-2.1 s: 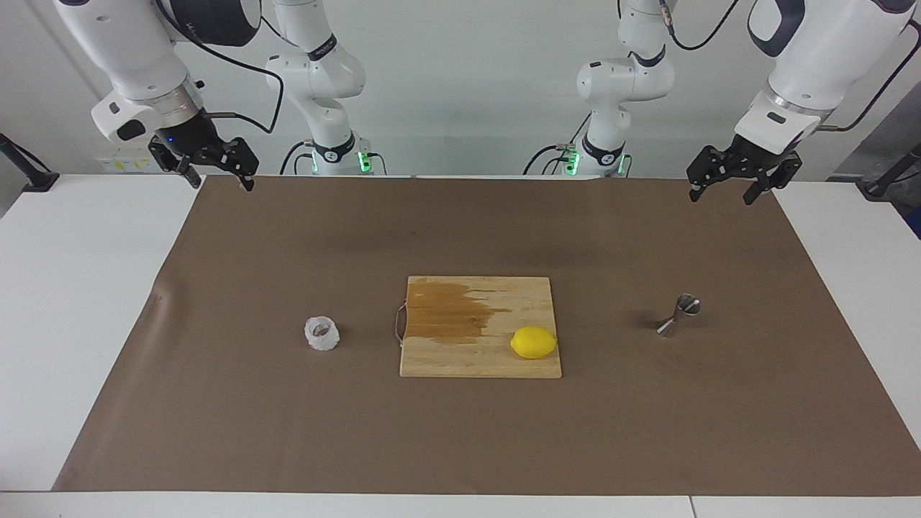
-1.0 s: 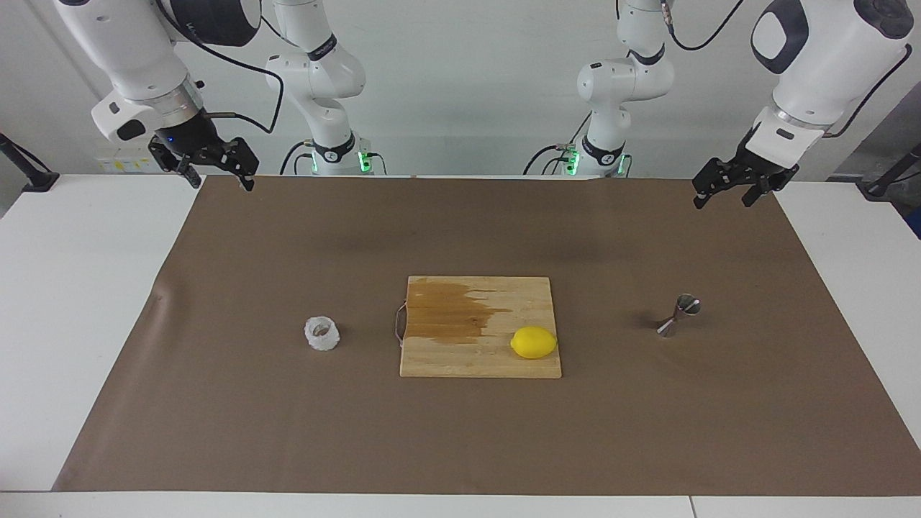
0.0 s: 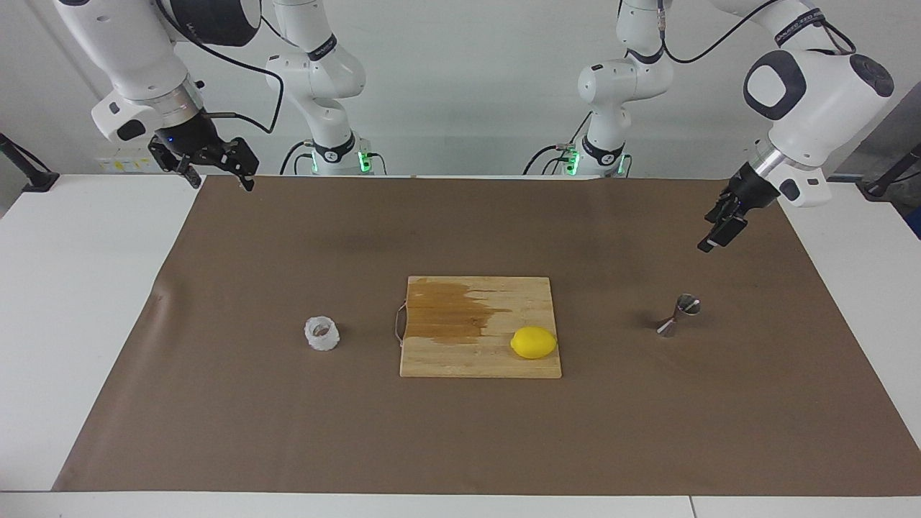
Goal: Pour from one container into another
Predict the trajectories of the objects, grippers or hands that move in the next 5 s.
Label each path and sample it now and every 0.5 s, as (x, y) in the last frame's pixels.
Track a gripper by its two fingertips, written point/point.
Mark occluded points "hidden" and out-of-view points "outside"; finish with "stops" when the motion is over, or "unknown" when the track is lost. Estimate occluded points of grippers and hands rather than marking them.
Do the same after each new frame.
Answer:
robot's left gripper: (707, 256)/(701, 226) (715, 275)/(683, 245) (730, 290)/(687, 268) (720, 300)/(676, 283) (721, 309)/(677, 295) (711, 313)/(667, 300) (713, 313)/(670, 300) (710, 313)/(667, 300) (706, 313)/(667, 301) (700, 314)/(671, 305) (697, 314)/(673, 307)

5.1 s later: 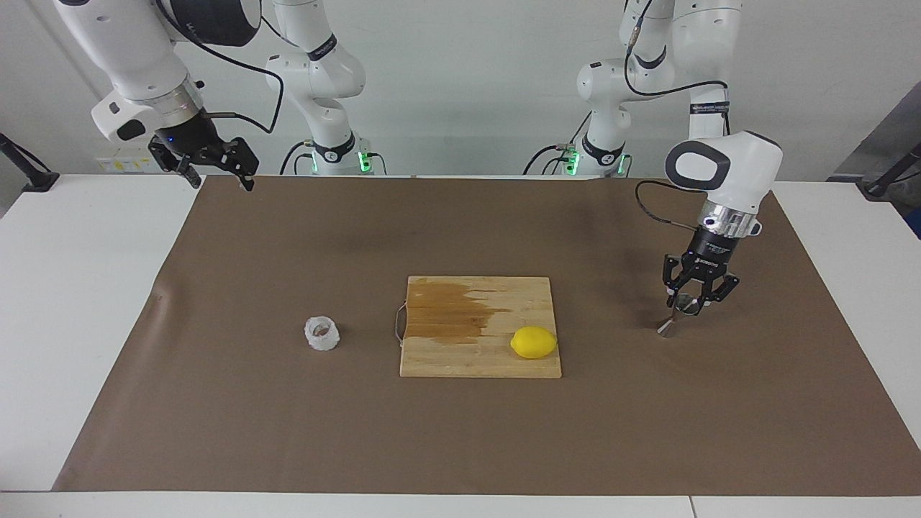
metal jigger: (679, 315) (679, 315) (678, 316) (673, 316) (664, 313) (618, 300) (561, 286) (508, 281) (468, 292) (462, 293) (442, 303)
robot's left gripper: (697, 314)/(673, 307) (697, 314)/(673, 307) (696, 314)/(673, 307) (694, 315)/(671, 306) (687, 314)/(664, 303) (657, 305)/(634, 290) (578, 285)/(559, 268) (513, 284)/(495, 267) (482, 292)/(465, 275) (451, 302)/(437, 286) (446, 305)/(433, 289)

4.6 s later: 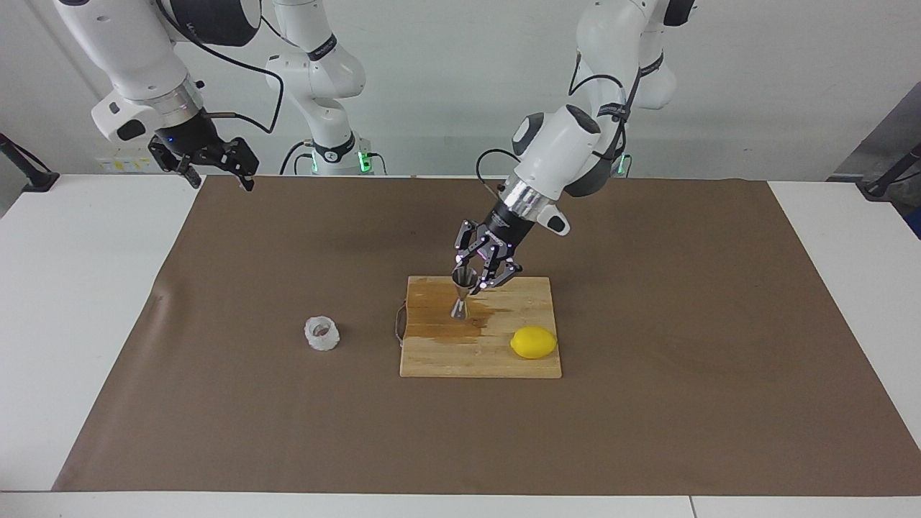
metal jigger: (462, 294) (439, 305) stops
robot's left gripper: (449, 303)/(436, 287) (446, 305)/(433, 290) (444, 306)/(432, 291) (445, 307)/(432, 290) (450, 309)/(430, 283) (452, 305)/(428, 274) (484, 297)/(461, 264) (509, 296)/(500, 261) (551, 280)/(560, 252) (603, 265)/(629, 244) (656, 257)/(700, 250)
robot's right gripper: (199, 184)/(249, 186) (199, 184)/(249, 186) (199, 184)/(249, 186) (199, 184)/(249, 186) (199, 184)/(249, 186) (199, 184)/(249, 186) (199, 184)/(249, 186) (199, 184)/(249, 186) (199, 184)/(249, 186) (181, 185)/(232, 183) (139, 204)/(192, 192)

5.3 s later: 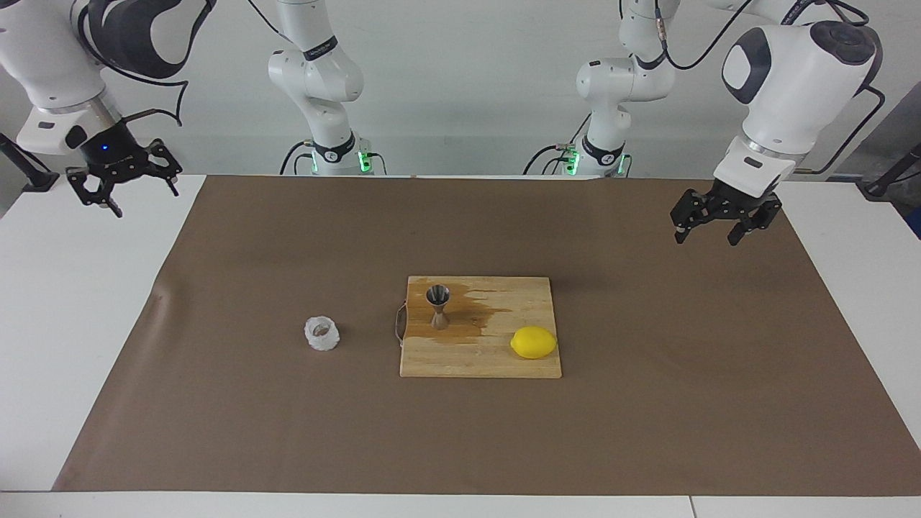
small clear glass: (322, 334) (322, 334) (322, 334) (322, 334) (322, 334) (322, 334) (322, 334) (321, 335) (321, 335) (340, 326) (383, 306)
robot's left gripper: (680, 242)/(729, 242) (718, 224)/(770, 227) (725, 196)/(778, 200) (726, 196)/(779, 198) (715, 191)/(767, 194) (698, 189)/(750, 193) (698, 186)/(750, 189) stops
robot's right gripper: (121, 212)/(174, 193) (154, 265)/(193, 233) (246, 323)/(272, 285) (289, 342)/(305, 305) (308, 347)/(322, 309) (313, 352)/(326, 314) (324, 356)/(336, 319) (326, 355)/(335, 324) (328, 353)/(334, 333) (357, 333)/(365, 311) (403, 316)/(409, 295)

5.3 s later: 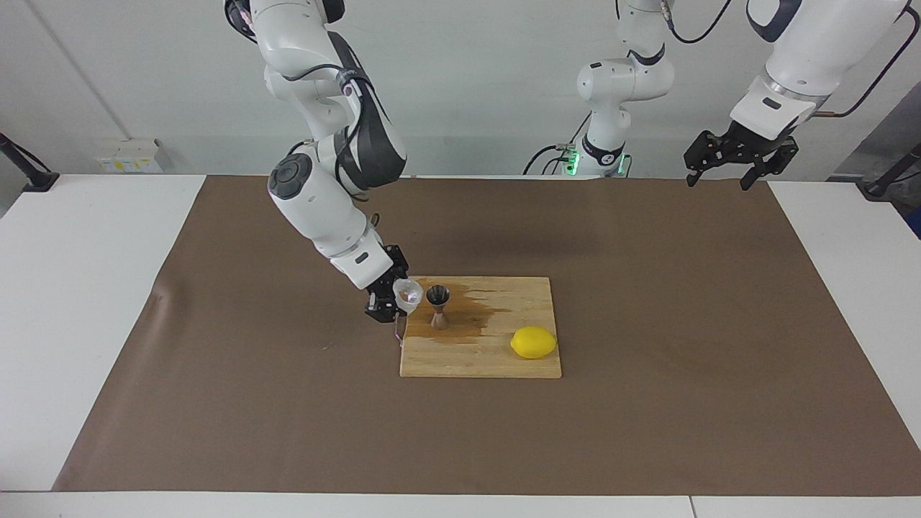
small clear glass: (407, 295) (415, 294) (422, 292) (425, 291) (426, 291) (425, 291) (426, 288) (426, 284) (415, 285) (374, 297) (318, 314)
robot's right gripper: (404, 316)/(409, 295) (405, 314)/(410, 294) (412, 310)/(418, 292) (412, 310)/(417, 292) (411, 310)/(417, 292) (411, 310)/(417, 292) (410, 307)/(418, 289) (412, 302)/(421, 284) (386, 314)/(396, 294) (339, 326)/(350, 305) (312, 335)/(325, 315)

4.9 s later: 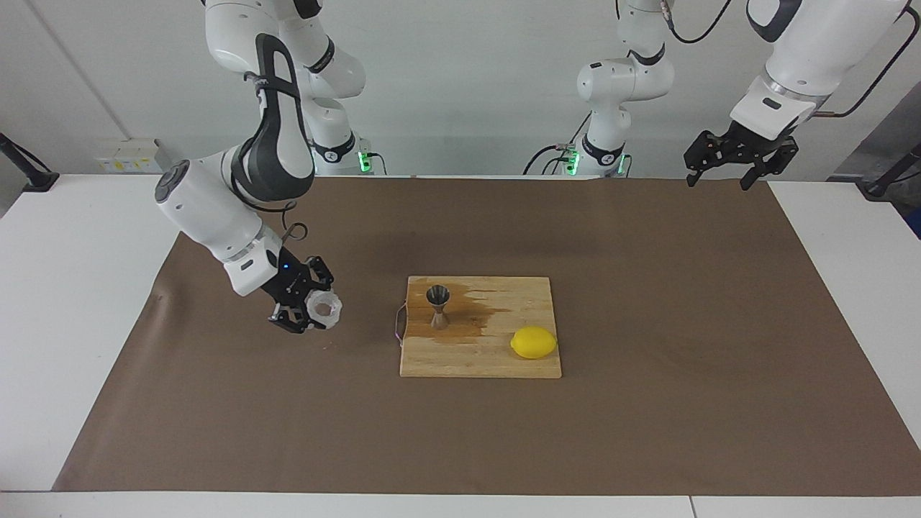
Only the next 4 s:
small clear glass: (324, 309) (314, 322) (315, 329) stops
robot's right gripper: (310, 332)/(323, 312) (317, 339)/(328, 321) (317, 348)/(328, 330) (317, 351)/(332, 326) (308, 351)/(329, 317) (293, 319)/(320, 284) (273, 300)/(308, 276) (246, 252)/(290, 246) (214, 195)/(265, 193)

